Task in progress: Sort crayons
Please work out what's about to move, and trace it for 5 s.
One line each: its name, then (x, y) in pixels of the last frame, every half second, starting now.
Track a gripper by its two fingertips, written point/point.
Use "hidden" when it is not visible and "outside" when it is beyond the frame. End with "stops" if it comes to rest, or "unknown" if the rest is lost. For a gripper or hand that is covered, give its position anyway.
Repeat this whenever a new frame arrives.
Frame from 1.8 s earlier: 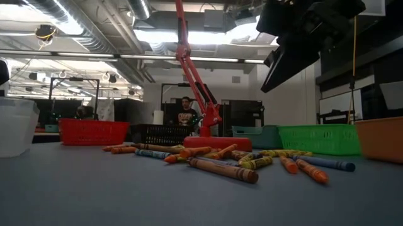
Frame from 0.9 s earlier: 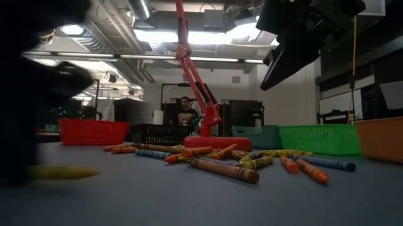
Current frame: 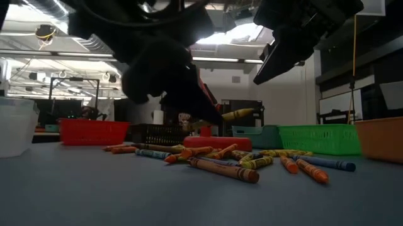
yellow crayon: (218, 119) (239, 104) (244, 94) (247, 88) (250, 87) (256, 89) (260, 90) hidden hidden hidden hidden
robot's left gripper: (221, 119)/(221, 120) (239, 104)/(239, 104) (247, 92)/(248, 92) (253, 81)/(253, 81) (253, 82)/(253, 82) (252, 82)/(254, 82) (249, 86)/(254, 84) (248, 87)/(253, 85) (248, 87)/(253, 85) (248, 89)/(252, 87) (231, 113)/(237, 110)
robot's right gripper: (260, 78)/(256, 82) (260, 78)/(256, 82) (260, 78)/(256, 82) (260, 78)/(256, 82) (259, 80)/(257, 81) (258, 80)/(258, 81) (276, 85)/(275, 85) (315, 94)/(315, 93) (317, 95)/(316, 92) (310, 94)/(309, 91) (295, 89)/(295, 87)

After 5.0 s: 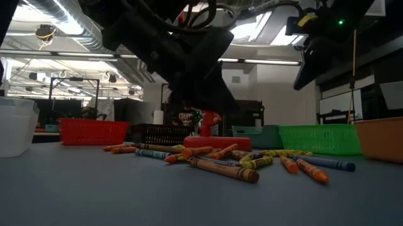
orange crayon: (196, 151) (196, 151) (196, 151) (196, 151) (196, 151) (196, 152) (195, 152) (194, 151) (186, 151) (188, 152) (190, 153)
orange crayon: (179, 156) (179, 156) (179, 156) (179, 156) (179, 156) (179, 156) (179, 156) (176, 156) (174, 156) (173, 156) (161, 155)
yellow crayon: (192, 157) (192, 157) (192, 157) (192, 157) (192, 157) (192, 157) (192, 157) (191, 156) (190, 156) (190, 156) (183, 155)
robot's left gripper: (231, 113)/(237, 110) (224, 129)/(230, 128) (223, 147)/(230, 147) (228, 143)/(234, 142) (229, 142)/(236, 141) (225, 148)/(232, 147) (224, 150)/(228, 149) (227, 148)/(227, 148) (233, 114)/(233, 114) (225, 144)/(228, 144) (221, 152)/(225, 152)

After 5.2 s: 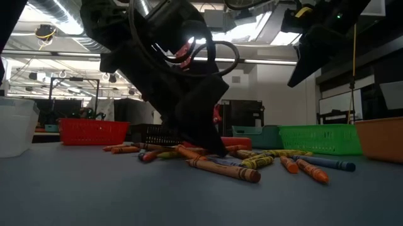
orange crayon: (219, 150) (210, 128) (167, 58) (48, 54) hidden hidden hidden hidden hidden hidden hidden
robot's left gripper: (221, 153)/(222, 153) (226, 132)/(226, 131) (171, 58)/(171, 57) (18, 58)/(17, 57) outside (8, 64)/(0, 61) (37, 61)/(31, 58) (39, 60)/(33, 57) (43, 60)/(38, 57) (43, 60)/(38, 57) (62, 56)/(59, 53)
robot's right gripper: (290, 86)/(290, 86) (290, 86)/(289, 86) (282, 80)/(281, 80) (272, 72)/(270, 72) (269, 83)/(268, 83) (268, 113)/(266, 110) (284, 141)/(277, 139) (312, 144)/(299, 144) (317, 145)/(302, 145) (327, 159)/(312, 157) (322, 159)/(312, 157)

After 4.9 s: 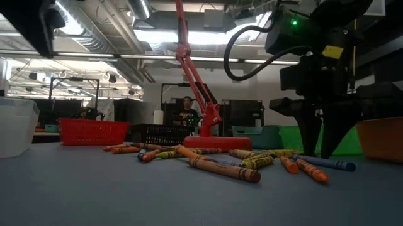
yellow crayon: (291, 153) (291, 153) (295, 153) (295, 153) (300, 154) (303, 151) (287, 132) (286, 106) (302, 104) (310, 107) (311, 109)
robot's left gripper: (52, 59)/(48, 56) (78, 51)/(76, 47) (78, 51)/(76, 47) (78, 51)/(76, 47) (80, 50)/(78, 46) (107, 38)/(108, 34) (122, 61)/(125, 58) (128, 81)/(133, 79) (129, 101)/(133, 101) (123, 123)/(128, 124) (119, 135)/(124, 136)
robot's right gripper: (324, 159)/(310, 157) (315, 157)/(312, 157) (297, 144)/(289, 142) (311, 158)/(300, 154) (314, 159)/(305, 157) (310, 158)/(308, 158) (285, 136)/(283, 136) (279, 103)/(277, 102) (301, 107)/(299, 106) (305, 111)/(305, 110) (306, 112)/(304, 111)

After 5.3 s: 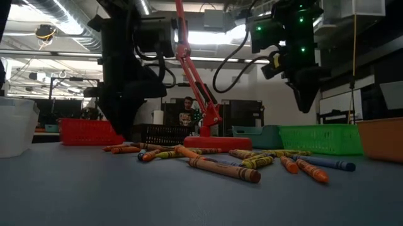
orange crayon: (120, 148) (118, 147) (116, 147) (116, 138) (107, 108) (67, 88) (11, 82) hidden hidden hidden hidden
yellow crayon: (288, 153) (288, 153) (288, 153) (288, 153) (288, 153) (288, 153) (288, 153) (288, 153) (291, 154) (301, 155) (308, 155)
robot's left gripper: (121, 135)/(126, 136) (115, 148)/(121, 150) (116, 151)/(117, 151) (119, 146)/(119, 146) (116, 111)/(116, 111) (51, 71)/(51, 71) outside outside (0, 79)/outside (12, 79)/(3, 77) (88, 61)/(87, 57)
robot's right gripper: (306, 113)/(303, 110) (299, 113)/(297, 112) (299, 113)/(296, 112) (300, 111)/(295, 110) (284, 102)/(276, 101) (281, 100)/(272, 99) (282, 101)/(273, 101) (302, 143)/(292, 140) (302, 156)/(291, 152) (307, 159)/(298, 156) (303, 157)/(302, 157)

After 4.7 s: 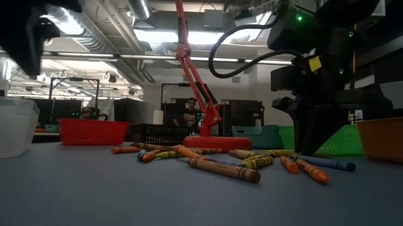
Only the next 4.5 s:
yellow crayon: (306, 155) (310, 155) (300, 136) (298, 115) (313, 99) (325, 106) hidden hidden hidden hidden
robot's left gripper: (39, 76)/(33, 74) (108, 59)/(109, 55) (131, 70)/(135, 67) (138, 75)/(143, 72) (139, 76)/(144, 74) (142, 111)/(147, 111) (141, 140)/(146, 140) (137, 150)/(142, 151) (137, 151)/(138, 151) (136, 143)/(136, 143)
robot's right gripper: (306, 158)/(301, 157) (303, 157)/(302, 157) (291, 144)/(290, 143) (284, 111)/(283, 111) (301, 99)/(300, 98) (315, 111)/(315, 111) (308, 114)/(306, 110) (304, 115)/(302, 111) (293, 115)/(291, 116) (287, 108)/(283, 111)

